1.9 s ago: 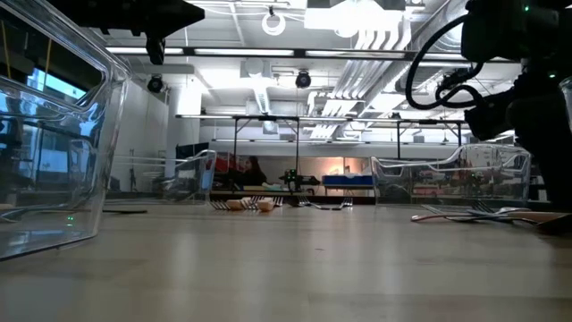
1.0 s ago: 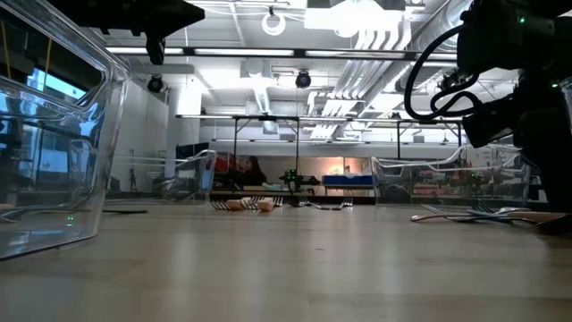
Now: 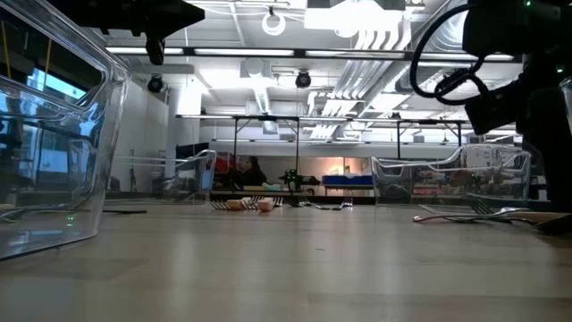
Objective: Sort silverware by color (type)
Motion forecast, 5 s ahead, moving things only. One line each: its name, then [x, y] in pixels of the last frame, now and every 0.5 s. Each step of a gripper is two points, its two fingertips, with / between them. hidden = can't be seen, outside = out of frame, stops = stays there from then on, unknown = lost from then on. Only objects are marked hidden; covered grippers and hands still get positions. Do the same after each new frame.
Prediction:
metal spoon: [542, 204] [500, 143] [368, 78] [321, 29] [317, 19] [317, 17] [318, 17] [317, 20] [290, 34] [239, 27] [223, 21]
robot's left gripper: [206, 15]/[206, 15] [206, 16]/[206, 16] [209, 12]/[209, 12] outside outside [279, 6]/outside [327, 16]/outside [329, 8]/[329, 8] [306, 20]/[306, 19] [243, 14]/[243, 14] [231, 8]/[231, 8]
robot's right gripper: [561, 204]/[560, 204] [475, 128]/[475, 128] [333, 60]/[333, 60] outside outside outside outside outside outside/[328, 7] outside/[376, 13] outside

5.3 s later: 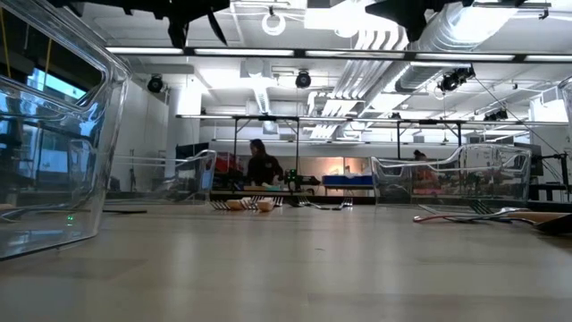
metal spoon: [214, 18] [215, 14] [217, 15] [194, 51] [143, 128] [132, 176] [130, 186] [130, 191] [130, 193] stops
robot's left gripper: [230, 2]/[230, 2] outside outside [198, 65]/[198, 65] [144, 147]/[144, 147] [134, 175]/[134, 175] [131, 184]/[131, 185] [135, 185]/[136, 186] [150, 164]/[152, 165] [162, 116]/[166, 116] [199, 81]/[205, 74]
robot's right gripper: outside/[365, 10] outside outside outside outside outside [373, 3]/[373, 3] stops

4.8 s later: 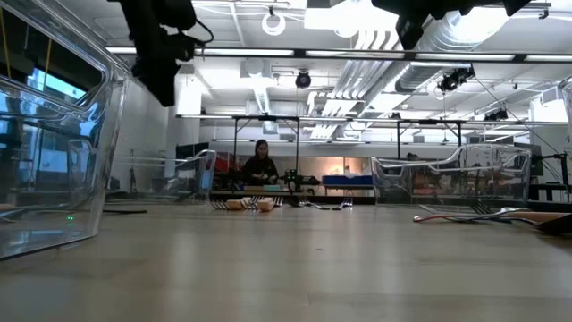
robot's left gripper: [169, 106]/[175, 104] [221, 29]/[223, 14] [217, 17]/[217, 9] [217, 12]/[217, 12] [217, 13]/[217, 13] [217, 16]/[217, 16] stops
robot's right gripper: [373, 2]/[373, 2] outside outside outside outside [401, 29]/[400, 33] [499, 149]/[501, 157] [531, 203]/[530, 204] [537, 224]/[534, 222] [529, 225]/[524, 221] [528, 225]/[526, 222]

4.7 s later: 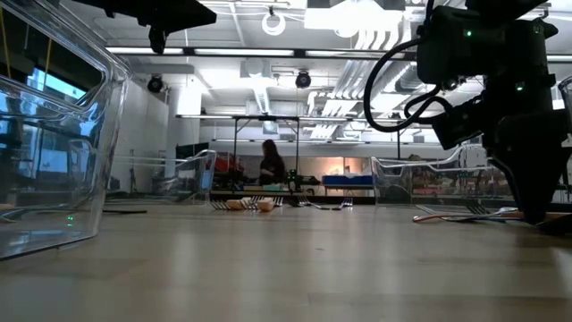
wooden-handled fork: [526, 216] [526, 216] [526, 216] [526, 216] [526, 216] [528, 216] [529, 213] [527, 201] [525, 189] [499, 157] [457, 111]
robot's right gripper: [529, 225]/[525, 221] [530, 225]/[527, 222] [531, 225]/[527, 222] [539, 222]/[529, 219] [530, 213]/[516, 212] [531, 212]/[518, 211] [547, 225]/[533, 222] [542, 222]/[539, 221] [540, 196]/[537, 197] outside/[570, 179] [529, 139]/[524, 142]

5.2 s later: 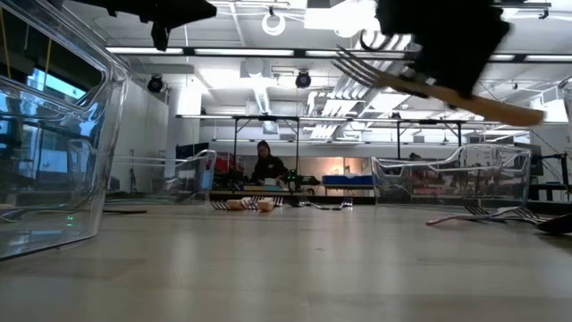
wooden-handled fork: [440, 93] [407, 67] [375, 42] [345, 21] [324, 19] [304, 16] [288, 15] [287, 18] [287, 21] [253, 21] [229, 18]
robot's left gripper: [217, 9]/[217, 9] outside outside outside outside outside outside outside outside outside outside
robot's right gripper: [449, 99]/[446, 102] [386, 56]/[385, 59] [343, 15]/[343, 19] [343, 12]/[342, 16] [325, 1]/[324, 5] outside outside/[283, 1] outside/[283, 2] outside/[286, 12] [348, 10]/[347, 36] outside/[343, 26]

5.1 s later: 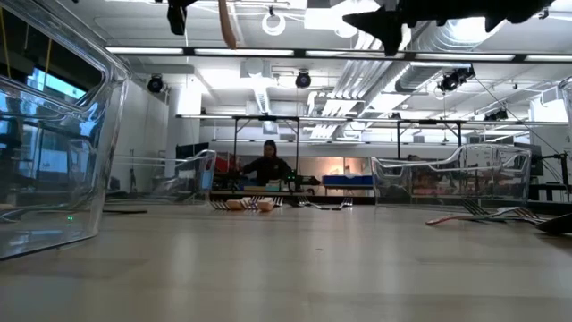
clear plastic bin: [54, 134] [54, 134] [54, 134] [54, 134] [54, 134] [46, 132] [38, 131] stops
robot's right gripper: outside/[342, 17] outside/[342, 14] outside/[342, 17] outside/[342, 21] outside/[342, 24] outside/[343, 27] [346, 1]/[343, 29] stops

